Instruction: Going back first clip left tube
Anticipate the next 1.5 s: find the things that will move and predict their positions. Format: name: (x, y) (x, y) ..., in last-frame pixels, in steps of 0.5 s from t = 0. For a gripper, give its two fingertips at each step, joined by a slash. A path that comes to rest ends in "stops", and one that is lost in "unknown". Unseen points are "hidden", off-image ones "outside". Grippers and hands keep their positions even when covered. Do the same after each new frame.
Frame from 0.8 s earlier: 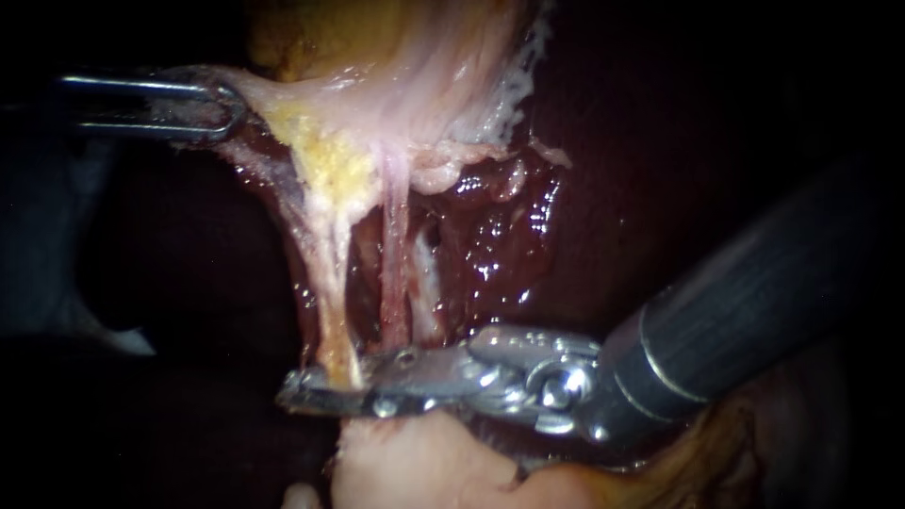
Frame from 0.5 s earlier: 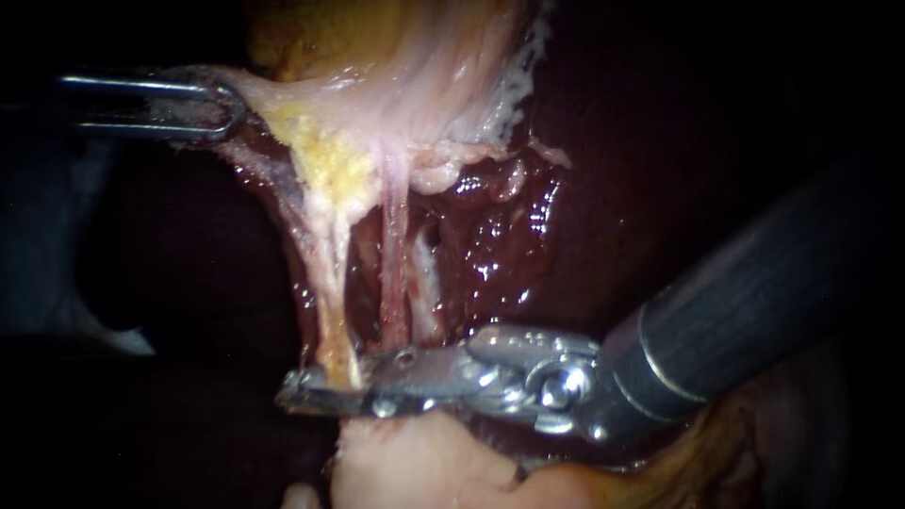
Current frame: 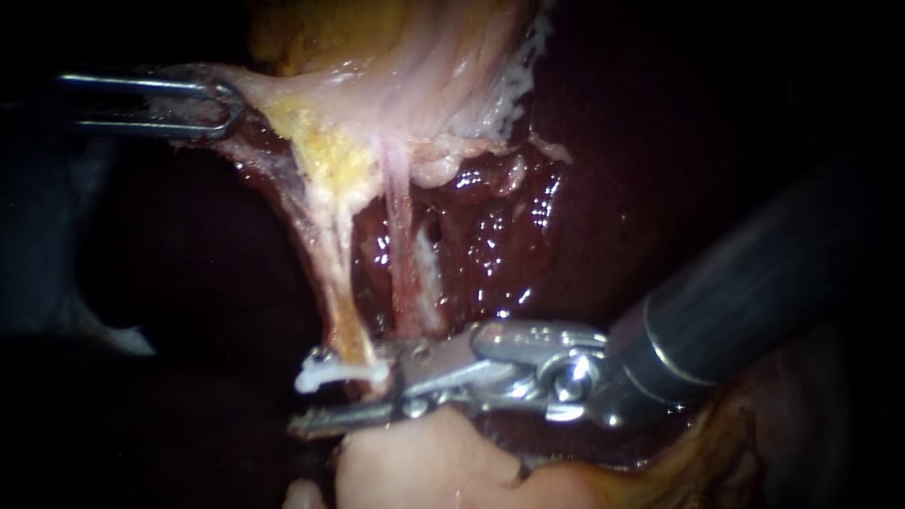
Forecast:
white surgical clip: (341, 372) (341, 358) (350, 358) (360, 359)
gallbladder with attached tubes: (380, 112) (380, 112) (392, 116) (403, 120)
left gripper: (243, 107)/(238, 119) (240, 107)/(235, 119) (266, 114)/(259, 125) (292, 120)/(284, 131)
right gripper: (291, 426)/(311, 358) (382, 386)/(397, 305) (444, 367)/(453, 281) (506, 348)/(508, 256)

